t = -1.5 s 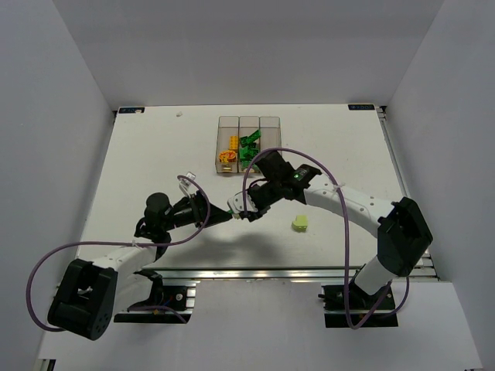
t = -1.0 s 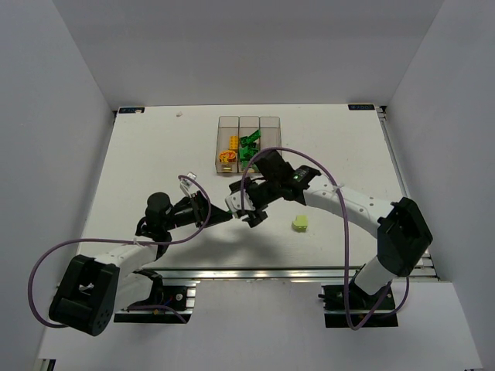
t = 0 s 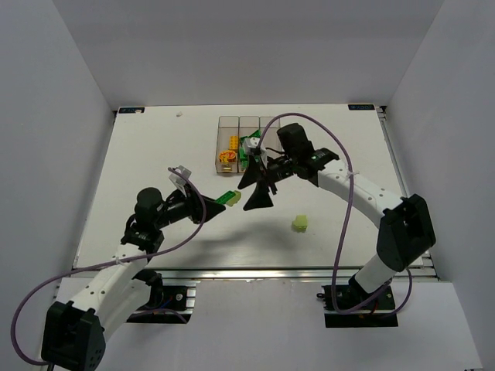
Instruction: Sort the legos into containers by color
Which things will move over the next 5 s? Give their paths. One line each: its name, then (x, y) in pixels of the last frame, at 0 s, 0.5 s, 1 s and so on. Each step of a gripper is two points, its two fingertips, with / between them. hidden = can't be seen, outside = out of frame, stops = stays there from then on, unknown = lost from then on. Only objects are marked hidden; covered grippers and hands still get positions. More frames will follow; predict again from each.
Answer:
dark green flat lego: (224, 198) (223, 197) (222, 197) (223, 193) (224, 194) (223, 185) (223, 174) (226, 161) (231, 152) (243, 141) (248, 144)
small lime lego: (234, 198) (232, 197) (231, 197) (231, 193) (233, 194) (239, 193) (250, 182) (269, 145) (270, 151) (276, 155) (276, 155)
robot's left gripper: (220, 203)/(225, 206) (218, 202)/(223, 207) (219, 201)/(223, 206) (219, 198)/(224, 203) (219, 197)/(224, 202) (219, 189)/(224, 194) (218, 174)/(224, 178) (221, 167)/(227, 168) (225, 161)/(230, 160) (236, 147)/(243, 144) (241, 142)/(249, 138)
robot's right gripper: (242, 207)/(238, 188) (236, 204)/(234, 189) (232, 201)/(229, 188) (232, 199)/(229, 191) (234, 199)/(231, 193) (243, 201)/(241, 195) (253, 185)/(255, 178) (269, 145)/(275, 138) (267, 154)/(280, 141) (281, 141)/(286, 134) (290, 145)/(290, 145)

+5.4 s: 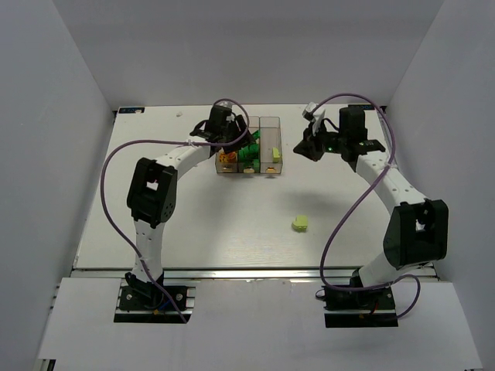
lime lego brick: (301, 222) (301, 222) (301, 222) (301, 222) (301, 222) (300, 222) (294, 214) (266, 170) (253, 168) (248, 172) (247, 172)
lime lego brick: (299, 226) (299, 226) (299, 226) (299, 226) (299, 226) (299, 225) (293, 218) (263, 173) (250, 170) (245, 175) (244, 175)
robot's left gripper: (240, 147)/(254, 140) (235, 141)/(254, 133) (186, 155)/(208, 145) (198, 187)/(217, 178) (211, 193)/(226, 184) (216, 190)/(229, 183) (220, 191)/(232, 184) (229, 185)/(239, 178) (237, 177)/(245, 172) stops
robot's right gripper: (294, 149)/(295, 149) (291, 173)/(297, 153) (295, 215)/(295, 192) (304, 229)/(298, 205) (302, 232)/(296, 210) (302, 229)/(298, 213) (297, 223)/(296, 210) (264, 172)/(269, 160) (251, 176)/(255, 164) (246, 180)/(250, 166) (245, 180)/(248, 166)

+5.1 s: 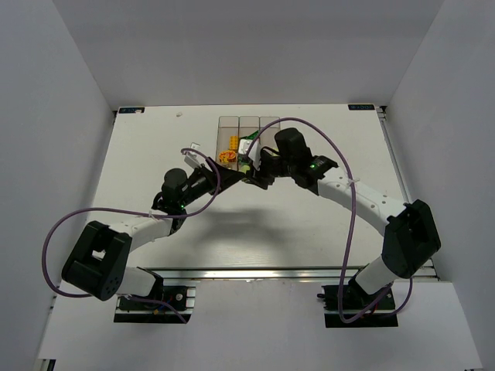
lime lego brick: (247, 172) (246, 172) (244, 174) (243, 181) (237, 195) (240, 199) (241, 203) (242, 203) (242, 203) (253, 184) (267, 161)
lime lego brick: (244, 175) (243, 175) (241, 176) (239, 184) (233, 197) (235, 201) (237, 205) (237, 205) (238, 205) (236, 206) (234, 200)
robot's left gripper: (238, 178)/(245, 174) (241, 178)/(245, 176) (242, 179)/(245, 177) (235, 184)/(240, 185) (227, 193)/(233, 199) (232, 199)/(237, 206) (234, 202)/(239, 210) (234, 200)/(239, 208) (234, 202)/(240, 210) (232, 203)/(238, 211) (229, 197)/(236, 201)
robot's right gripper: (245, 180)/(248, 167) (244, 182)/(247, 168) (243, 188)/(246, 164) (254, 198)/(254, 173) (252, 202)/(247, 177) (243, 211)/(235, 187) (241, 209)/(235, 191) (244, 211)/(237, 196) (243, 208)/(239, 199) (257, 189)/(255, 180) (261, 155)/(265, 148)

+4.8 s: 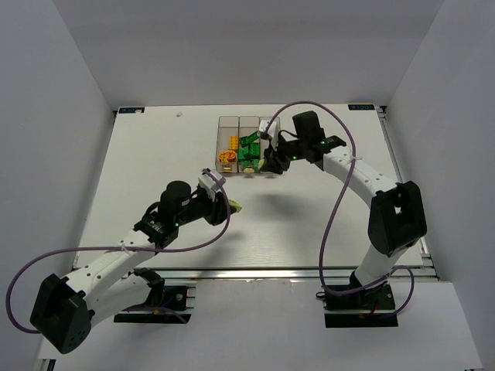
lime lego brick: (263, 164) (273, 157) (272, 160) (267, 164) stops
lime lego brick: (234, 206) (235, 194) (243, 176) (260, 155) hidden hidden hidden (272, 160) (274, 163) stops
robot's left gripper: (230, 202)/(236, 208) (230, 193)/(237, 196) (238, 175)/(245, 177) (256, 153)/(264, 153) (267, 142)/(274, 142) (262, 147)/(270, 147) (260, 148)/(269, 148) (257, 148)/(270, 148) (230, 144)/(252, 142) (197, 148)/(220, 143) (194, 156)/(218, 151)
robot's right gripper: (261, 169)/(263, 161) (266, 154)/(271, 148) (264, 157)/(276, 142) (291, 148)/(292, 146) (297, 167)/(297, 166) (300, 169)/(301, 166) (299, 170)/(302, 165) (298, 172)/(303, 163) (296, 168)/(311, 153) (301, 148)/(318, 137) (315, 148)/(338, 139)

